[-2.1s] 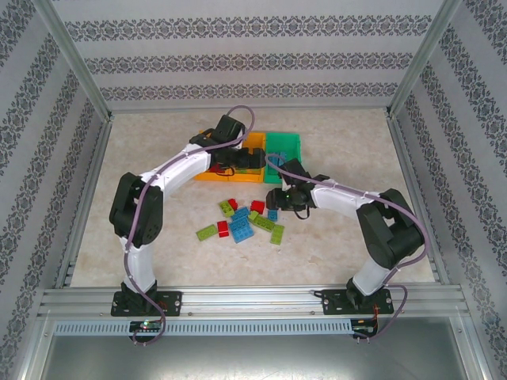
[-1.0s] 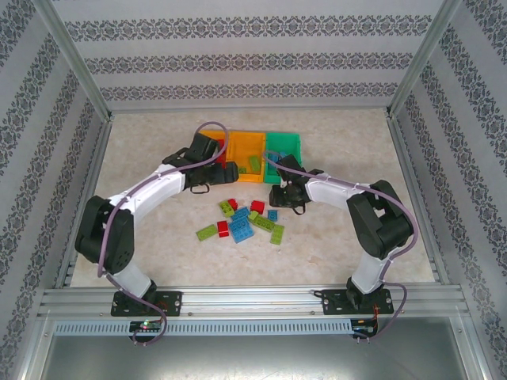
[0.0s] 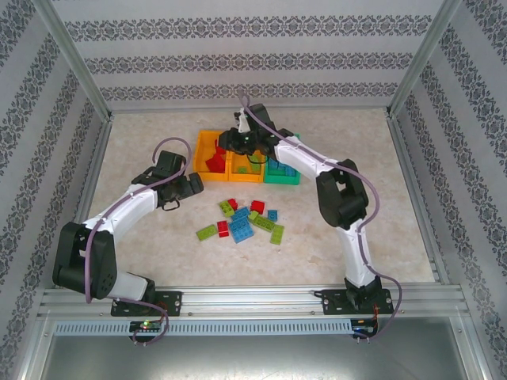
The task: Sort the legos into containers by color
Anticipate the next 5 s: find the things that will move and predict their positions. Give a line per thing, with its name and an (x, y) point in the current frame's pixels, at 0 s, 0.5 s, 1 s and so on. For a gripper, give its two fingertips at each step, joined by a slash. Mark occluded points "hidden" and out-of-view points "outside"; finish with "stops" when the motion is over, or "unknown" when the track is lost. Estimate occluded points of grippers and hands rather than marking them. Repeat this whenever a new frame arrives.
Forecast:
small red brick: (221, 149) (204, 167) stops
short lime green brick: (227, 208) (227, 208) hidden hidden hidden hidden hidden hidden (245, 159) stops
robot's left gripper: (170, 195)/(196, 185) (170, 196)/(196, 187) (162, 203)/(186, 191) (159, 207)/(183, 193) (161, 208)/(184, 194) (161, 208)/(184, 194) (166, 221)/(188, 206) (171, 229)/(193, 213) stops
robot's right gripper: (219, 144)/(224, 146) (209, 144)/(220, 150) (224, 185)/(240, 185) (224, 216)/(240, 211) (220, 217)/(235, 211) (223, 214)/(230, 211) (237, 174)/(244, 172) (239, 162)/(254, 160) (244, 187)/(263, 182) (246, 204)/(266, 203) (246, 206)/(265, 207)

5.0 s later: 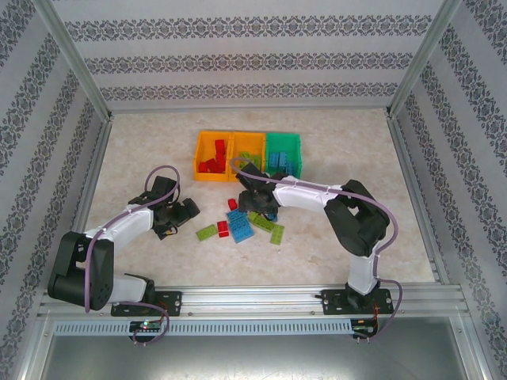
small red brick: (232, 203) (232, 203) (232, 202) (231, 202) (231, 202) (231, 202) (231, 201) (229, 195) hidden (210, 158) hidden
robot's left gripper: (172, 229)/(194, 214) (172, 229)/(194, 214) (172, 229)/(194, 214) (172, 229)/(194, 214) (172, 228)/(195, 214) (202, 207)/(227, 199) (225, 202)/(241, 200) (228, 202)/(233, 201) (213, 155)/(219, 155) (206, 156)/(213, 155) (200, 160)/(216, 157)
robot's right gripper: (246, 207)/(265, 208) (245, 205)/(258, 206) (241, 196)/(252, 196) (216, 144)/(226, 146) (207, 146)/(222, 150) (224, 153)/(241, 157) (277, 175)/(296, 180) (290, 182)/(310, 187) (291, 200)/(311, 202) (277, 226)/(299, 224) (271, 238)/(292, 237)

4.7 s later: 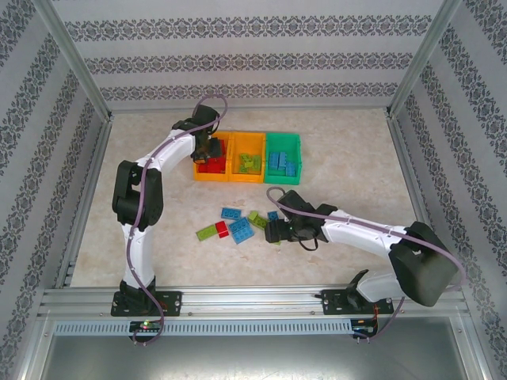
flat lime green brick: (277, 234) (279, 235) hidden hidden hidden hidden hidden hidden (250, 154) stops
robot's left gripper: (203, 155)/(215, 153) (199, 162)/(215, 159) (197, 166)/(213, 164) (193, 173)/(209, 170) (186, 204)/(205, 199) (191, 231)/(212, 223) (193, 238)/(214, 230) (192, 239)/(212, 231) (191, 238)/(211, 231) (180, 240)/(201, 232) (184, 238)/(206, 229)
robot's right gripper: (271, 234)/(292, 233) (270, 237)/(292, 237) (279, 237)/(290, 236) (280, 218)/(287, 217) (250, 156)/(257, 157) (246, 151)/(257, 153) (242, 151)/(257, 153) (246, 150)/(261, 153) stops

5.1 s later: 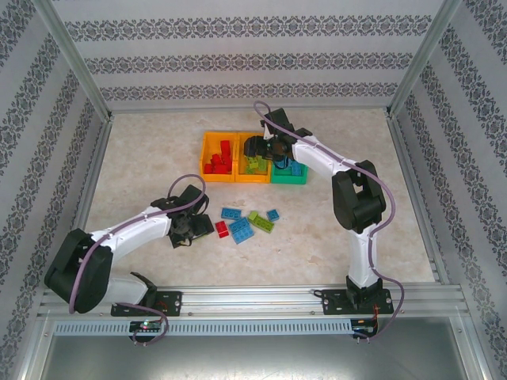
flat lime green brick: (197, 234) hidden hidden hidden hidden (255, 156) (254, 156) (253, 156) hidden (253, 155) (253, 155)
long lime green brick: (264, 224) (264, 224) (264, 224) (264, 224) (264, 224) (264, 224) hidden (265, 222) (278, 212) (286, 164) (268, 146)
robot's left gripper: (185, 239)/(207, 230) (188, 240)/(209, 232) (189, 240)/(207, 233) (200, 208)/(216, 203) (240, 157)/(256, 155) (246, 150)/(263, 147) (243, 152)/(267, 148) (240, 158)/(264, 152) (236, 158)/(261, 152) (226, 171)/(252, 168) (224, 190)/(249, 192)
robot's right gripper: (249, 151)/(265, 154) (249, 151)/(265, 154) (251, 152)/(268, 155) (267, 170)/(286, 170) (278, 205)/(296, 204) (266, 230)/(283, 223) (258, 232)/(275, 224) (260, 232)/(272, 224) (272, 226)/(278, 222) (289, 169)/(295, 170) (263, 149)/(268, 151)

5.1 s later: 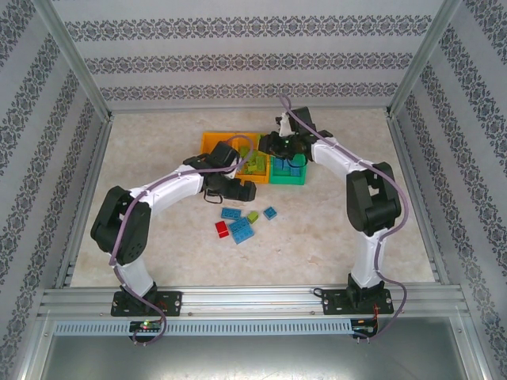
long lime green brick: (264, 144) hidden (260, 157) (260, 158) hidden hidden (260, 161) stops
small lime green brick: (253, 216) (253, 216) hidden hidden hidden hidden hidden hidden hidden (261, 149) (261, 149)
robot's left gripper: (226, 192)/(250, 196) (236, 198)/(257, 206) (246, 208)/(262, 218) (249, 214)/(259, 222) (251, 209)/(256, 213) (249, 155)/(256, 158) (248, 149)/(261, 152) (236, 152)/(262, 154) (218, 158)/(243, 155) (209, 170)/(234, 166) (208, 184)/(233, 181)
robot's right gripper: (259, 148)/(265, 151) (255, 147)/(265, 153) (259, 149)/(270, 155) (275, 147)/(287, 155) (290, 158)/(302, 166) (290, 187)/(305, 189) (271, 217)/(289, 212) (261, 219)/(278, 210) (267, 218)/(274, 214) (283, 168)/(291, 168) (279, 156)/(291, 158)

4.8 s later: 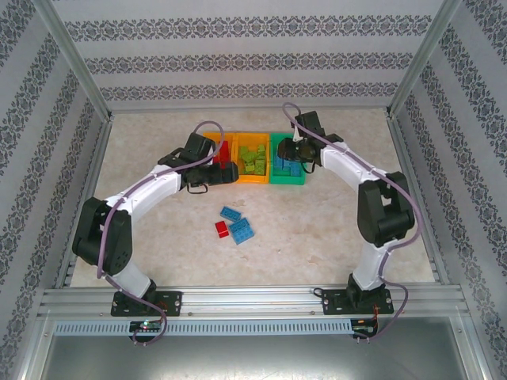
rectangular red brick: (222, 230) (222, 230) (222, 230) (222, 230) (222, 230) (219, 230) (214, 229) (208, 199) (213, 155) (219, 151) (219, 154)
robot's left gripper: (208, 178)/(234, 175) (210, 192)/(235, 189) (211, 217)/(237, 210) (205, 229)/(230, 221) (205, 232)/(225, 224) (210, 232)/(226, 226) (210, 229)/(218, 227) (204, 198)/(212, 196) (209, 149)/(217, 147) (213, 141)/(226, 138) (205, 149)/(230, 144)
robot's right gripper: (282, 152)/(290, 153) (278, 154)/(292, 158) (281, 150)/(297, 154) (279, 161)/(296, 163) (279, 163)/(296, 165) (280, 166)/(297, 167) (280, 173)/(297, 173) (259, 218)/(277, 211) (241, 244)/(261, 230) (232, 246)/(253, 231) (238, 241)/(252, 232)

